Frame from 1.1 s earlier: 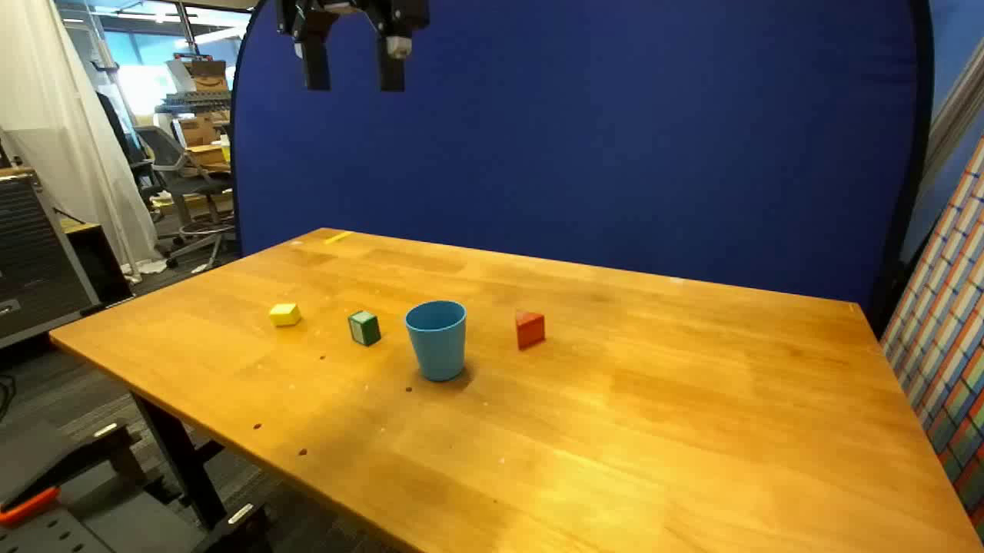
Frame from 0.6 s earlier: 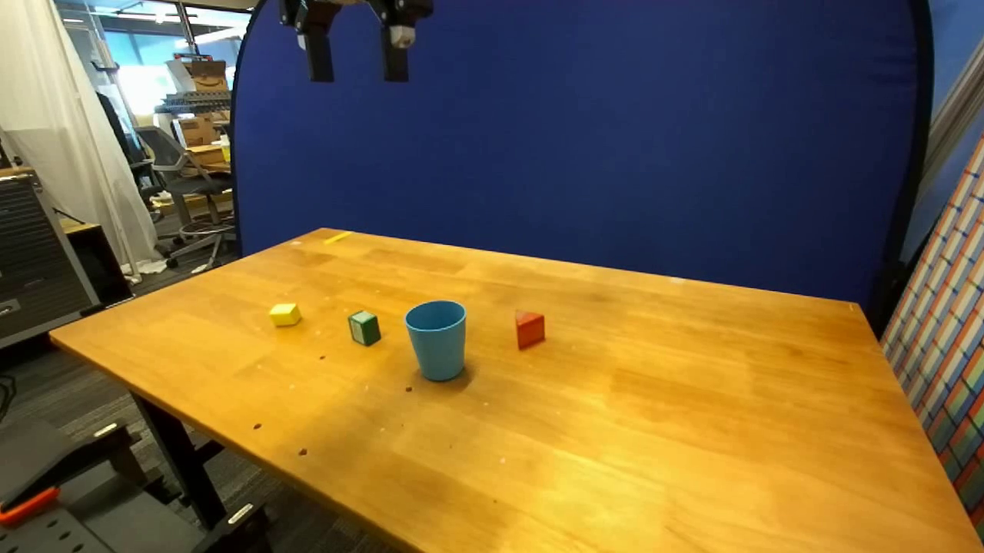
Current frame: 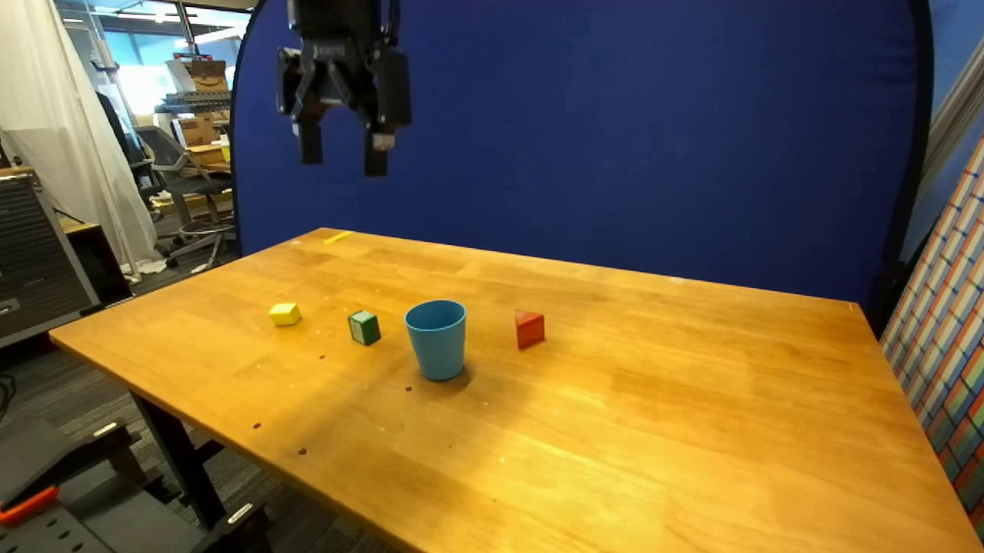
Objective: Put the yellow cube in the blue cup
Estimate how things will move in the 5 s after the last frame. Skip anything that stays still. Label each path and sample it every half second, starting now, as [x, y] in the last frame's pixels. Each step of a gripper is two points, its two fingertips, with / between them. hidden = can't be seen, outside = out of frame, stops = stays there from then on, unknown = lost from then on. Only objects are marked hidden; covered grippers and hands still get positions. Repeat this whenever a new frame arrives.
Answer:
yellow cube: [284, 315] [284, 315] [284, 315] [284, 315] [284, 315] [281, 314] [289, 304] [343, 260] [425, 243] [462, 257] [477, 280]
gripper: [376, 178]/[315, 168] [285, 297]/[233, 276] [272, 331]/[219, 316] [303, 337]/[253, 330] [307, 327]/[259, 323] [297, 320]/[268, 319] [304, 311]/[286, 311] [353, 261]/[336, 263] [448, 236]/[432, 241] [502, 253]/[486, 257] [495, 286]/[481, 286]

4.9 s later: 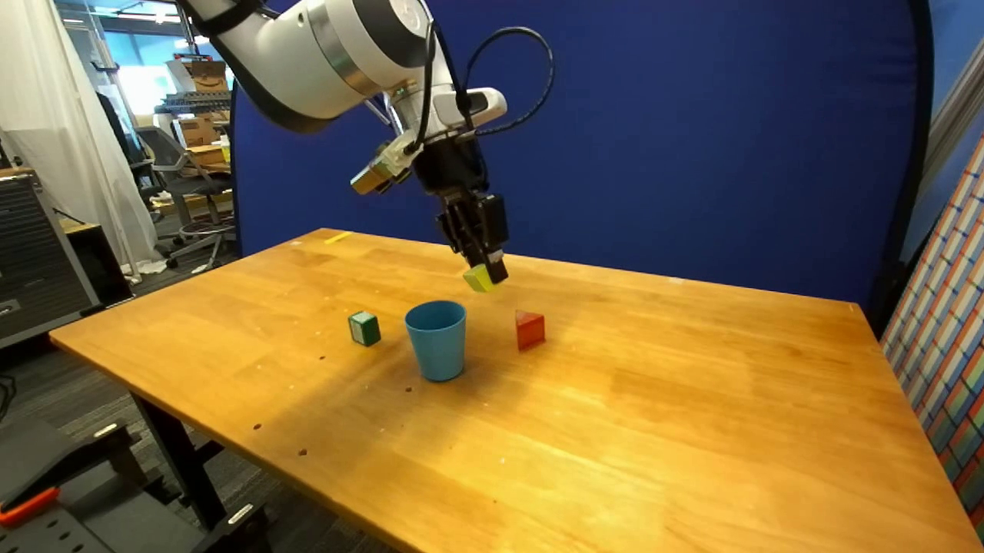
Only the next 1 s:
yellow cube: [480, 276] [457, 300] [434, 324]
gripper: [500, 282]/[485, 282] [467, 306]/[454, 302] [461, 309]/[432, 299]

